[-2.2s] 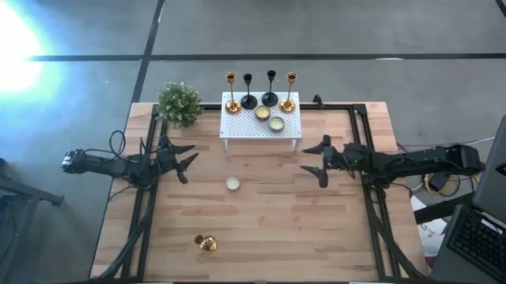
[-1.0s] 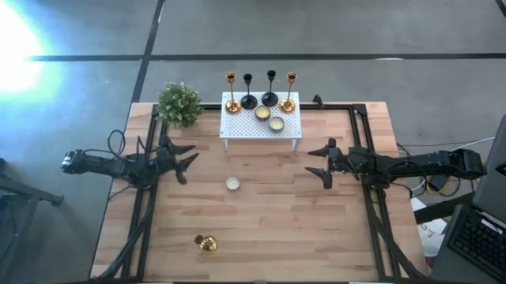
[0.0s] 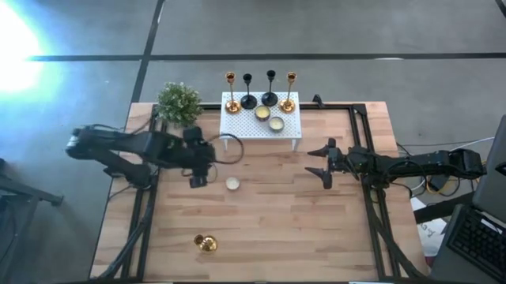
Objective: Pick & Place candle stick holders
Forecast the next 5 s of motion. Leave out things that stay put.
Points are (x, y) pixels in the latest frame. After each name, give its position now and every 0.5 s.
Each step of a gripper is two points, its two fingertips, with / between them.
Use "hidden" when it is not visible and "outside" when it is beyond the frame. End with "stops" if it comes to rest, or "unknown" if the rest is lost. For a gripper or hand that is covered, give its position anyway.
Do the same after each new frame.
robot's left gripper: (210, 148)/(212, 162) (224, 155)/(226, 171) (227, 159)/(230, 174) (231, 166)/(232, 181) (233, 168)/(234, 182) (234, 169)/(236, 183) (235, 172)/(237, 188) (235, 177)/(237, 192) (237, 178)/(238, 193) (236, 178)/(237, 192) (242, 156)/(246, 169)

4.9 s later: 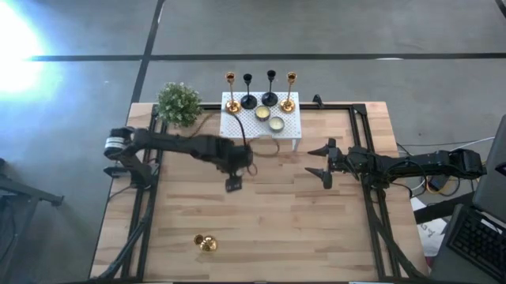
white candle in pink tin: hidden (247, 132) (247, 126) (248, 123) stops
robot's left gripper: (239, 164)/(242, 177) (245, 126)/(251, 138) (244, 120)/(251, 131) (247, 119)/(254, 130) (244, 116)/(251, 126) (244, 116)/(251, 128) (245, 113)/(252, 127) (244, 110)/(253, 125) (240, 111)/(248, 128) (222, 124)/(228, 142) (198, 152)/(200, 168)

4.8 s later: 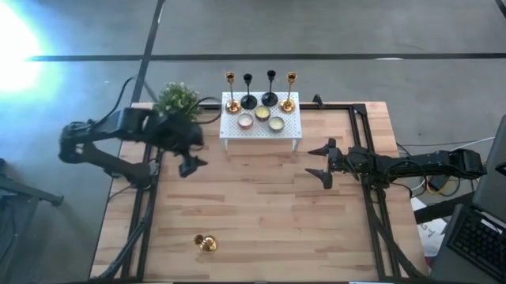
gold candlestick holder: (206, 243) (206, 243) (206, 243) (206, 243) (206, 243) (206, 243) (206, 242) (212, 233) (229, 190) (250, 143) (261, 127)
robot's left gripper: (205, 142)/(208, 159) (202, 168)/(203, 183) (199, 201)/(196, 213) (208, 207)/(198, 222) (207, 215)/(196, 230) (213, 235)/(200, 250) (211, 247)/(202, 255) (215, 240)/(215, 240) (231, 189)/(231, 190) (253, 135)/(253, 135) (263, 125)/(263, 125)

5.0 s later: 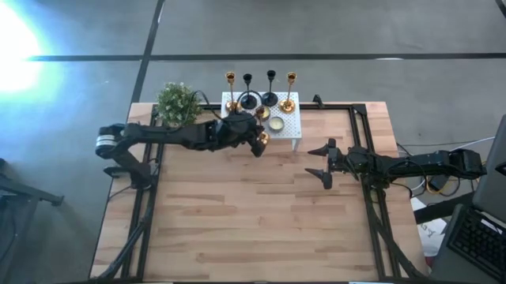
gold candlestick holder: (261, 127) (259, 121) (258, 118) stops
robot's left gripper: (263, 125)/(263, 125) (261, 119)/(261, 119) (259, 115)/(259, 115) (264, 116)/(264, 116) (262, 114)/(262, 114) (261, 114)/(262, 115) (259, 112)/(264, 117) (254, 110)/(264, 118) (242, 122)/(250, 133) (219, 139)/(222, 154) (206, 128)/(210, 143)

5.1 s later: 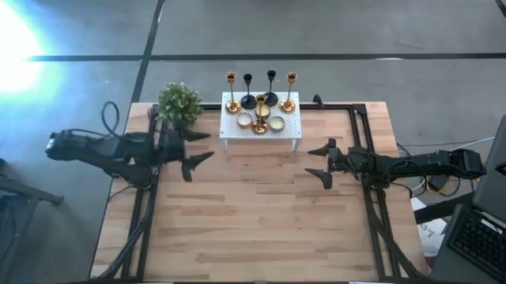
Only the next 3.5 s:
robot's left gripper: (207, 131)/(211, 146) (191, 145)/(192, 159) (199, 153)/(200, 166) stops
robot's right gripper: (304, 168)/(307, 153) (304, 168)/(307, 153) (304, 168)/(307, 153) (304, 168)/(307, 153) (307, 166)/(310, 151) (318, 171)/(317, 156) stops

